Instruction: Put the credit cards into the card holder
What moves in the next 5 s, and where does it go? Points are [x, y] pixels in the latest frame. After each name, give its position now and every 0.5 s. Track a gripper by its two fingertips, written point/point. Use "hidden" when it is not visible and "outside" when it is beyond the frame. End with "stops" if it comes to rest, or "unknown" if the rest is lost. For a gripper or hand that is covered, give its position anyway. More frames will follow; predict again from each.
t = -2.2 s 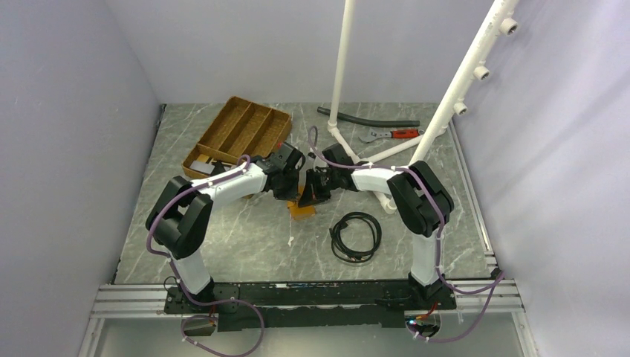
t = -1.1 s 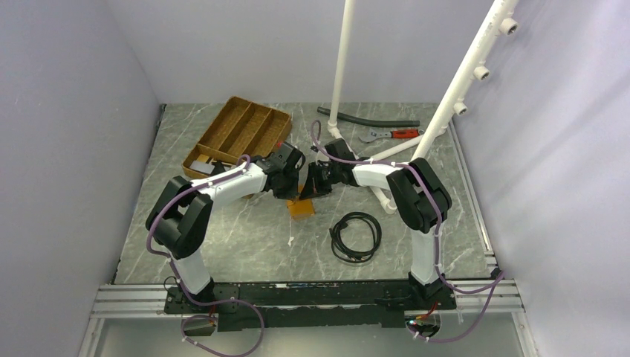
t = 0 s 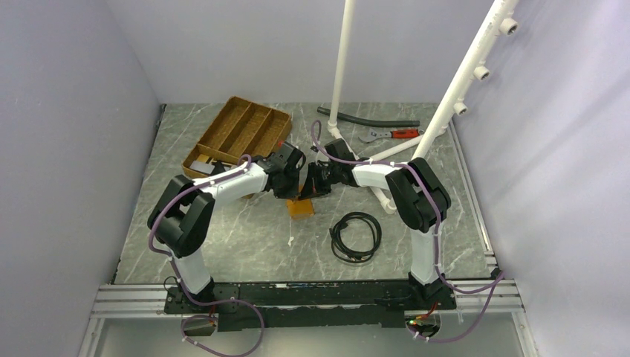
robot's left gripper: [295, 197]/[295, 197] [297, 196]/[297, 196] [297, 196]/[297, 196] [297, 195]/[297, 195] [289, 197]/[304, 195] [280, 205]/[295, 203] [283, 201]/[293, 200] stops

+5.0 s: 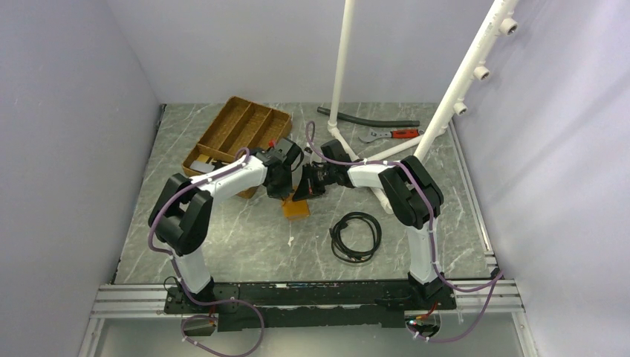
robot's left gripper: [286, 198]/[286, 198] [288, 199]/[288, 199] [289, 199]/[289, 199] [290, 199]/[290, 199] [292, 198]/[292, 198] [292, 198]/[292, 198] [293, 196]/[293, 196] [294, 200]/[294, 200] [296, 205]/[296, 205] [287, 206]/[299, 201] [277, 196]/[290, 192]

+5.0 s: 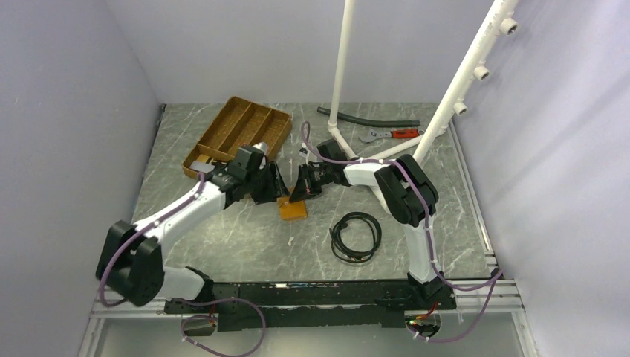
robot's left gripper: [277, 198]/[289, 194] [278, 204]/[289, 203] [278, 202]/[283, 201] [278, 201]/[281, 201] [279, 201]/[279, 201] [282, 200]/[282, 200] [284, 200]/[284, 200] [290, 200]/[290, 200] [277, 199]/[290, 198] [273, 203]/[281, 203] [273, 202]/[278, 202]

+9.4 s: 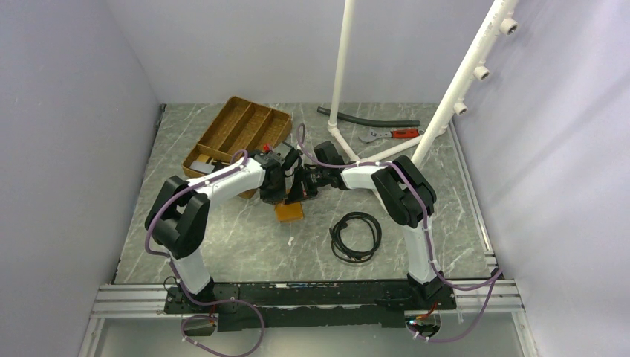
robot's left gripper: [274, 203]/[276, 203] [275, 204]/[275, 204] [277, 202]/[277, 202] [279, 202]/[279, 202] [282, 203]/[282, 203] [283, 204]/[283, 204] [285, 204]/[285, 204] [290, 203]/[290, 203] [293, 201]/[293, 201] [270, 191]/[288, 188] [283, 205]/[292, 203]
robot's right gripper: [286, 204]/[286, 204] [287, 204]/[287, 204] [287, 205]/[288, 204] [287, 204]/[287, 204] [287, 204]/[287, 204] [287, 204]/[287, 204] [287, 204]/[287, 204] [292, 203]/[297, 203] [298, 205]/[304, 205] [302, 213]/[313, 211] [301, 214]/[306, 214]

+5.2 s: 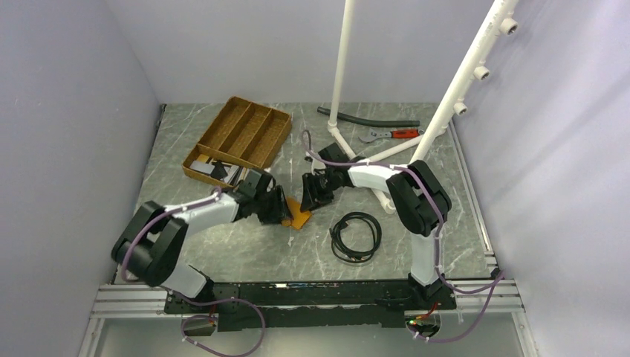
orange card holder: [295, 213] [293, 214] [292, 215] [296, 224] [298, 230] [298, 230] [297, 231] [301, 234] stops
robot's left gripper: [282, 221]/[293, 217] [275, 188]/[292, 183] [280, 204]/[290, 203] [278, 243]/[290, 241] [288, 216]/[295, 214] [285, 214]/[292, 212] [282, 235]/[290, 233] [290, 239]/[299, 234] [283, 229]/[292, 226] stops
robot's right gripper: [302, 209]/[309, 209] [315, 225]/[320, 224] [307, 218]/[308, 218] [299, 199]/[308, 197] [307, 220]/[322, 221] [300, 225]/[311, 226] [311, 230]/[313, 230] [313, 234]/[317, 233] [311, 232]/[318, 230] [310, 234]/[313, 233] [312, 234]/[312, 234]

